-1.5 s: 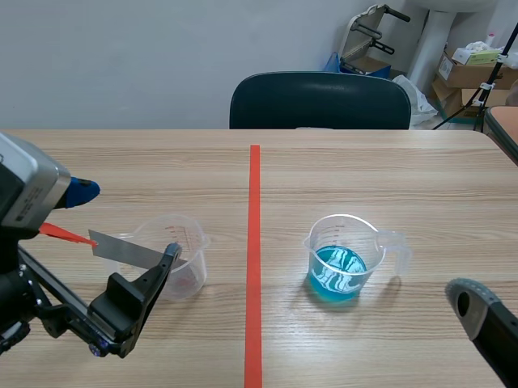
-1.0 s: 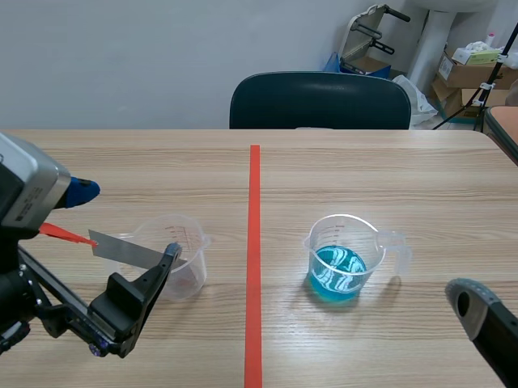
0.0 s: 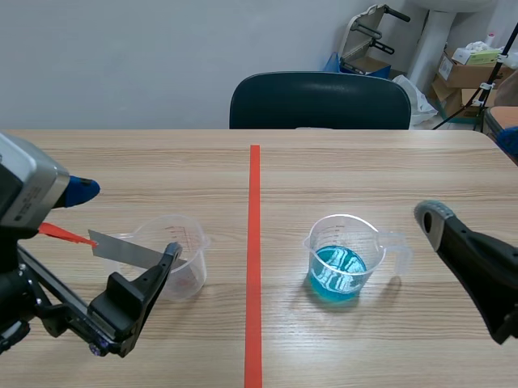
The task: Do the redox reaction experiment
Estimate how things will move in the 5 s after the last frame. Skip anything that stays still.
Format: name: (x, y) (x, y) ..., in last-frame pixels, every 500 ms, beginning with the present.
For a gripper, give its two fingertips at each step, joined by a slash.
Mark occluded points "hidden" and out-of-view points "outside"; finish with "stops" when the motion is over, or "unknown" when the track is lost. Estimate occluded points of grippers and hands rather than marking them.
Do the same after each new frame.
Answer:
metal strip with red tape tab: (123, 250) (123, 250) (123, 250) (123, 250) (123, 250) (123, 250) (123, 250) (123, 250) (124, 248) (125, 247) (136, 217)
robot's left gripper: (95, 194)/(170, 243) (68, 188)/(146, 237) outside/(67, 273) outside/(16, 353) outside/(16, 374) outside outside outside stops
robot's right gripper: (435, 207)/(510, 143) (370, 213)/(428, 125) (272, 246)/(320, 148) (139, 269)/(196, 163) (57, 276)/(124, 187) (25, 269)/(96, 195) (36, 244)/(84, 198) (34, 240)/(70, 207) (55, 220)/(57, 218) (64, 217)/(66, 216) (85, 164)/(87, 162)

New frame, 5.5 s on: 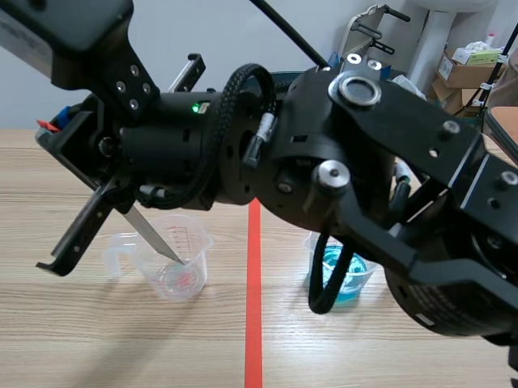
metal strip with red tape tab: (121, 201) (111, 163) (106, 148) (105, 149) (105, 148) (104, 148) (104, 148) (104, 148) (104, 148) (122, 143) (169, 129)
robot's right gripper: (52, 132)/(54, 130) (32, 74)/(34, 72) (41, 60)/(44, 58) (41, 60)/(44, 58) (41, 60)/(44, 58) (41, 60)/(44, 58) (39, 59)/(41, 57) (39, 59)/(41, 57) (39, 59)/(41, 57) (39, 59)/(41, 57) (93, 45)/(95, 43)

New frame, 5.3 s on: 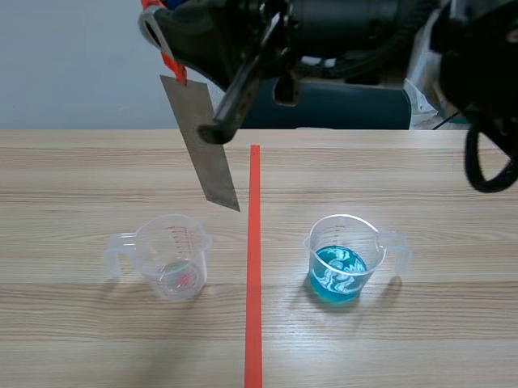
metal strip with red tape tab: (197, 121) (296, 121) (374, 122) (370, 130) stops
robot's left gripper: outside outside outside outside outside outside outside outside outside outside (3, 307)/(3, 307)
robot's right gripper: (152, 23)/(154, 21) (291, 29)/(292, 27) (367, 37)/(368, 35) (366, 36)/(367, 34) (363, 39)/(364, 38) stops

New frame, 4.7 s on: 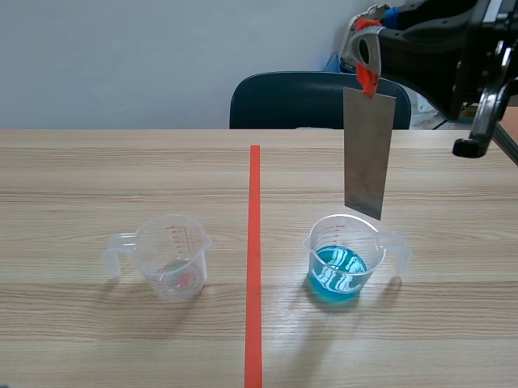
robot's left gripper: outside (24, 271)/(24, 271) (122, 257)/(122, 257) (177, 240)/(177, 240) (232, 206)/(232, 206) (287, 206)/(287, 206) (308, 219)/(308, 219) (315, 215)/(315, 215) (320, 212)/(320, 212) (320, 212)/(320, 212) (312, 200)/(321, 208)

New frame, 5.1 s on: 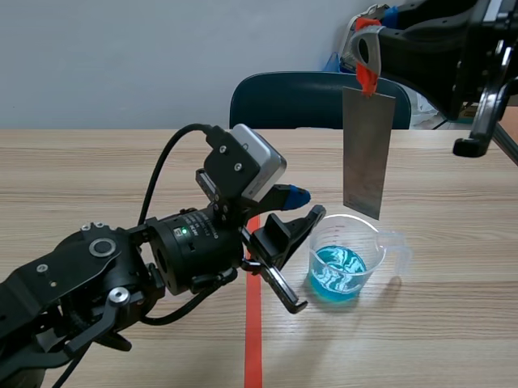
metal strip with red tape tab: (368, 133) (368, 133) (368, 133) (368, 133) (366, 131) (366, 131) (366, 131) (366, 131) (366, 131) (362, 134) (344, 150)
robot's left gripper: (307, 200)/(316, 208) (264, 238)/(272, 248) (225, 243)/(270, 313) (224, 247)/(275, 333) (220, 257)/(271, 340) stops
robot's right gripper: (363, 38)/(364, 37) (363, 38)/(364, 37) (363, 38)/(364, 37) (363, 38)/(364, 37) (363, 36)/(364, 35) (363, 36)/(364, 34) (363, 36)/(364, 34) (363, 35)/(364, 34) (363, 36)/(364, 34) (363, 35)/(363, 34) (342, 58)/(343, 57)

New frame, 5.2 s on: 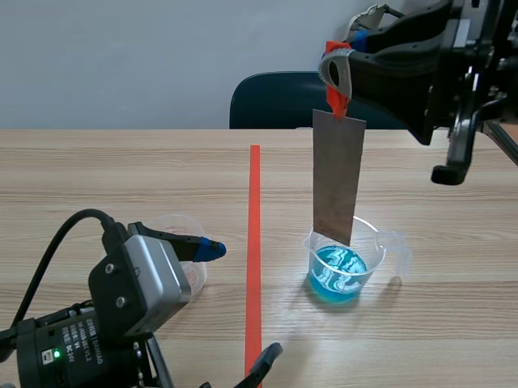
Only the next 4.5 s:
metal strip with red tape tab: (337, 157) (340, 188) (344, 220) (338, 234) (336, 244) (340, 247) stops
robot's right gripper: (333, 62)/(334, 61) (334, 106)/(335, 105) (333, 160)/(334, 159) (319, 194)/(319, 192) (328, 223)/(328, 221) stops

